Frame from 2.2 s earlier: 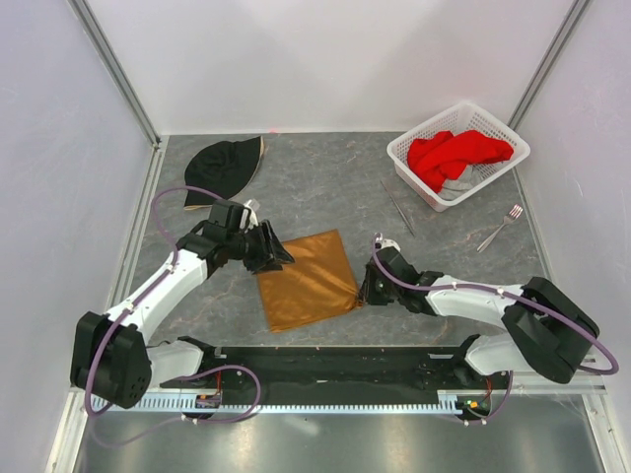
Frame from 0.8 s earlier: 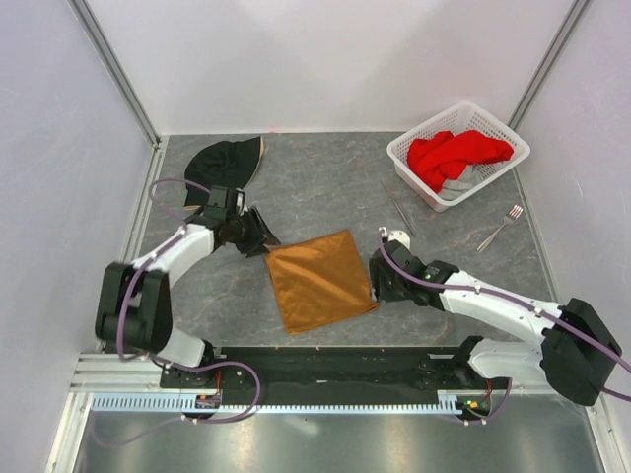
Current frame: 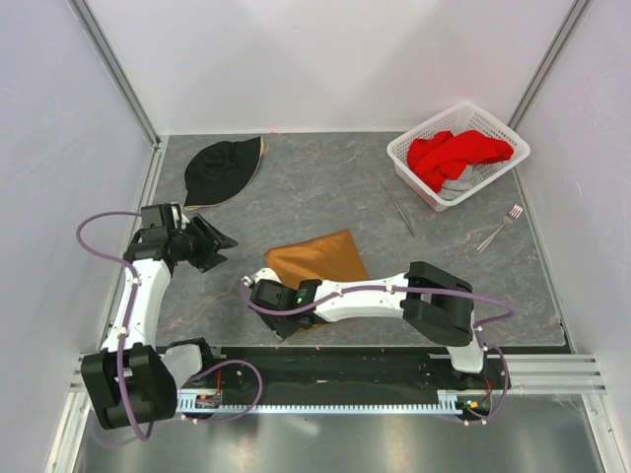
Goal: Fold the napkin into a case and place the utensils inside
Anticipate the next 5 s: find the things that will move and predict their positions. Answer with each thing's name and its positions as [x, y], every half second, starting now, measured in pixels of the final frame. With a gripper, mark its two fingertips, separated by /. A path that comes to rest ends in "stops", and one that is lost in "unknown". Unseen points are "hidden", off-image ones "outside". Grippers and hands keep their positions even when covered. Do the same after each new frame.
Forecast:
orange-brown cloth napkin: [320, 281] [320, 281] [319, 282] [322, 281] [327, 280] [331, 278] [326, 281] [319, 288] [333, 290] [338, 289] [343, 289]
robot's left gripper: [225, 256]/[235, 243] [228, 256]/[236, 243] [230, 262]/[242, 243] [251, 272]/[264, 253] [258, 273]/[271, 256] [265, 270]/[276, 258] [265, 257]/[265, 257] [265, 259]/[265, 259] [282, 249]/[282, 249] [299, 250]/[299, 250] [305, 243]/[305, 243]
robot's right gripper: [279, 332]/[288, 324] [280, 329]/[289, 321] [284, 325]/[284, 325] [297, 310]/[297, 310] [315, 296]/[315, 296] [318, 297]/[318, 297] [306, 310]/[306, 310] [310, 322]/[310, 322] [321, 322]/[321, 322] [325, 327]/[325, 327] [328, 312]/[336, 312]

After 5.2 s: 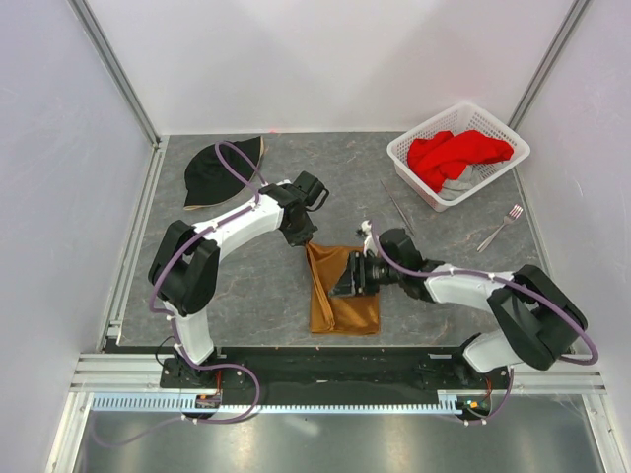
orange-brown cloth napkin: [344, 289] [344, 289] [342, 287] [344, 286] [345, 284] [349, 280] [350, 279] [350, 277] stops
robot's left gripper: [305, 242]/[305, 242] [307, 241]/[307, 241] [312, 241]/[312, 241] [323, 242]/[323, 242] [337, 238]/[337, 238] [345, 237]/[348, 235] [341, 240]/[353, 233] [334, 266]/[336, 265] [331, 284]/[333, 283] [332, 288]/[334, 287] [330, 290]/[337, 288]
robot's right gripper: [330, 295]/[339, 295] [324, 262]/[324, 262] [315, 256]/[315, 256] [330, 251]/[331, 251] [341, 255]/[342, 255] [345, 246]/[345, 246] [364, 232]/[372, 234] [352, 243]/[364, 244] [365, 240]/[368, 240] [364, 237]/[364, 237] [361, 228]/[371, 228]

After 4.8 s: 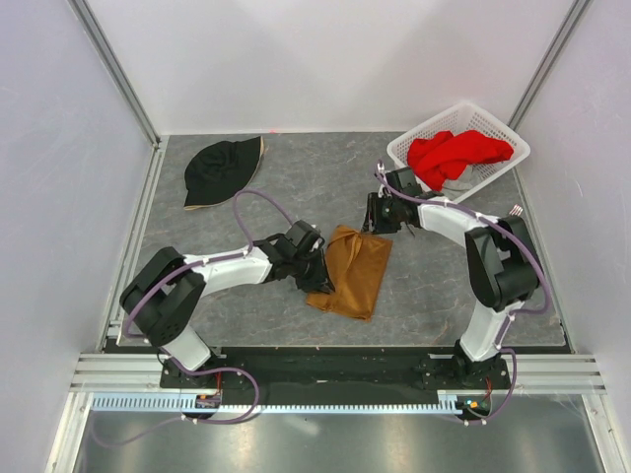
robot's left gripper: [330, 291]/[334, 290] [330, 292]/[336, 291] [328, 294]/[335, 292] [332, 288]/[337, 287] [336, 291]/[338, 290] [325, 281]/[327, 280] [320, 290]/[325, 288] [355, 282]/[376, 285] [367, 298]/[388, 307] [369, 303]/[369, 303] [356, 298]/[356, 298]
robot's right gripper: [363, 232]/[371, 232] [357, 237]/[368, 237] [359, 239]/[359, 239] [357, 234]/[357, 234] [355, 231]/[355, 231] [355, 231]/[355, 231] [353, 229]/[364, 230] [392, 239]/[415, 247] [428, 241]/[450, 256] [413, 249]/[432, 262] [374, 257]/[388, 267]

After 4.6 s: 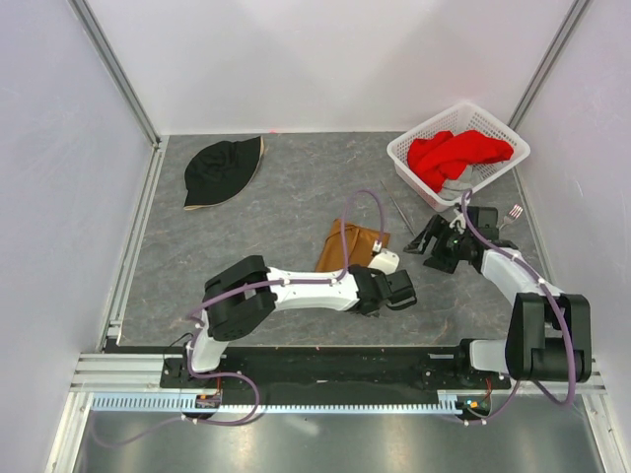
orange-brown cloth napkin: [349, 266] [348, 268] [347, 269] [348, 273] [348, 275] [344, 273] [341, 271] [341, 269] [340, 267] [336, 266] [335, 266]
robot's left gripper: [362, 303]/[362, 303] [355, 298]/[355, 298] [355, 297]/[355, 297] [357, 300]/[365, 302] [339, 251]/[339, 251] [344, 259]/[344, 259] [337, 259]/[337, 259] [329, 265]/[329, 265] [321, 268]/[327, 267] [318, 274]/[335, 271] [322, 274]/[331, 273]
robot's right gripper: [404, 250]/[422, 262] [371, 258]/[384, 268] [370, 263]/[378, 269] [372, 261]/[372, 261] [370, 260]/[370, 260] [354, 252]/[354, 252] [345, 255]/[345, 255] [339, 252]/[339, 252] [334, 257]/[334, 257] [331, 254]/[331, 254] [328, 255]/[328, 255]

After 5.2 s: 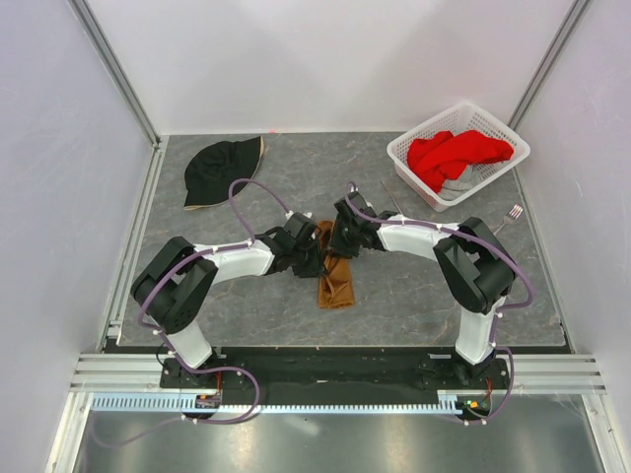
orange-brown cloth napkin: [334, 266] [334, 266] [335, 267] [335, 267] [335, 269] [333, 269] [331, 268] [330, 268] [329, 266] [324, 271] [316, 279]
robot's left gripper: [324, 274]/[327, 274] [325, 274]/[327, 274] [326, 276]/[328, 275] [326, 276]/[328, 276] [319, 279]/[331, 276] [323, 277]/[326, 276] [323, 281]/[325, 280] [313, 268]/[323, 264] [318, 251]/[320, 250] [305, 265]/[312, 263] [293, 280]/[300, 277]
robot's right gripper: [326, 252]/[330, 254] [333, 229]/[355, 234] [333, 240]/[352, 243] [336, 240]/[342, 241] [326, 237]/[326, 237] [322, 230]/[333, 237] [333, 270]/[341, 272] [332, 285]/[334, 286] [328, 300]/[329, 300] [332, 300]/[335, 300] [325, 291]/[333, 291]

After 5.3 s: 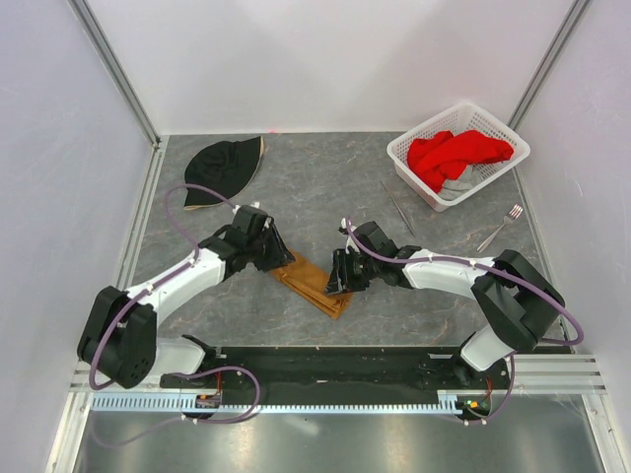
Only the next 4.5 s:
robot's left gripper: [287, 262]/[294, 259] [280, 260]/[282, 259] [266, 243]/[275, 239] [233, 266]/[243, 259] [236, 270]/[244, 264] [243, 273]/[250, 268] [273, 267]/[279, 264] [285, 259]/[288, 258] [287, 261]/[292, 260] [289, 264]/[290, 264]
robot's right gripper: [325, 293]/[333, 292] [330, 302]/[337, 302] [310, 280]/[321, 277] [266, 269]/[282, 260] [270, 268]/[282, 261] [277, 263]/[277, 263] [294, 247]/[294, 247] [297, 252]/[297, 252] [302, 253]/[302, 253] [302, 254]/[302, 254]

